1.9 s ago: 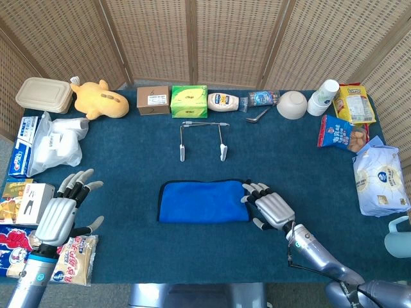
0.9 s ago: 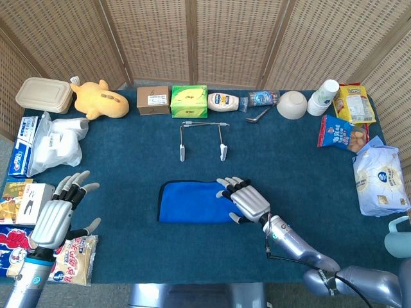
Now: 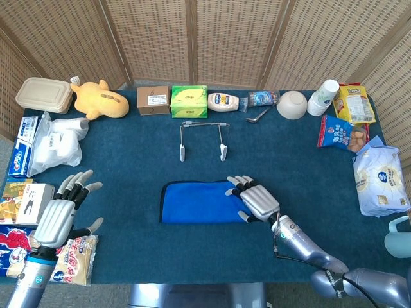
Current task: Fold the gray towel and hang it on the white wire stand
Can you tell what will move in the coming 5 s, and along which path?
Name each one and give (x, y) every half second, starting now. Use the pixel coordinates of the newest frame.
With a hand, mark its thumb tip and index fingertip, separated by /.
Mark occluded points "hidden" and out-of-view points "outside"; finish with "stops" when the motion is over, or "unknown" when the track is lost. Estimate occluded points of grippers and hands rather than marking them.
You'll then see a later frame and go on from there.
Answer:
left robot hand: (103, 219)/(102, 184) (101, 218)/(104, 188) (108, 212)/(119, 182) (131, 208)/(149, 183) (149, 206)/(169, 184) (154, 203)/(176, 183) (159, 203)/(180, 184) (161, 203)/(184, 183) (166, 203)/(189, 185) (170, 203)/(190, 188) (170, 203)/(189, 190)
right robot hand: (239, 212)/(226, 194) (252, 201)/(242, 180) (273, 194)/(265, 171) (290, 195)/(284, 170) (296, 196)/(292, 170) (300, 195)/(296, 169) (302, 195)/(299, 169) (303, 196)/(300, 169) (306, 195)/(304, 168) (308, 194)/(306, 168) (309, 194)/(307, 168)

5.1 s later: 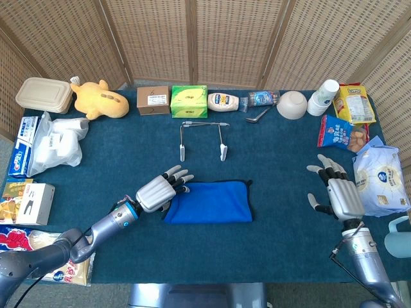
blue towel with black trim: (208, 202) (209, 202) (209, 202) (208, 201) (198, 197) (178, 180) (176, 162) (187, 149) (200, 130) (205, 125) (205, 122)
left robot hand: (170, 203)/(189, 191) (172, 202)/(187, 194) (172, 201)/(179, 199) (171, 198)/(179, 194) (166, 191)/(175, 184) (160, 171)/(171, 160) (165, 152)/(175, 139) (176, 134)/(184, 120) (186, 120)/(193, 106) (196, 108)/(200, 95) (202, 101)/(204, 87)
right robot hand: (309, 194)/(308, 167) (310, 193)/(308, 166) (312, 193)/(311, 166) (315, 192)/(315, 165) (318, 192)/(319, 165) (320, 195)/(321, 168) (322, 198)/(324, 171) (323, 200)/(326, 174) (328, 204)/(333, 177) (331, 206)/(336, 179) (335, 207)/(340, 180)

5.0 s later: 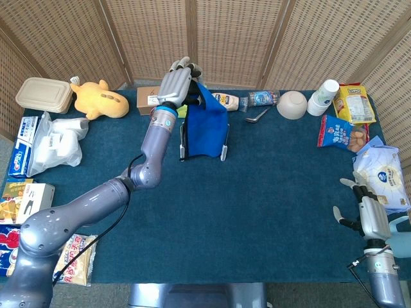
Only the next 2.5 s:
blue towel with black trim: (205, 122) (206, 127) (206, 137) stops
left robot hand: (202, 101)/(204, 87) (201, 105)/(204, 83) (200, 110)/(205, 65) (193, 121)/(193, 78) (134, 162)/(132, 121) (86, 213)/(83, 175)
right robot hand: (335, 207)/(340, 180) (338, 207)/(345, 180) (337, 204)/(344, 176) (333, 198)/(339, 169) (328, 194)/(332, 163) (326, 196)/(329, 164)

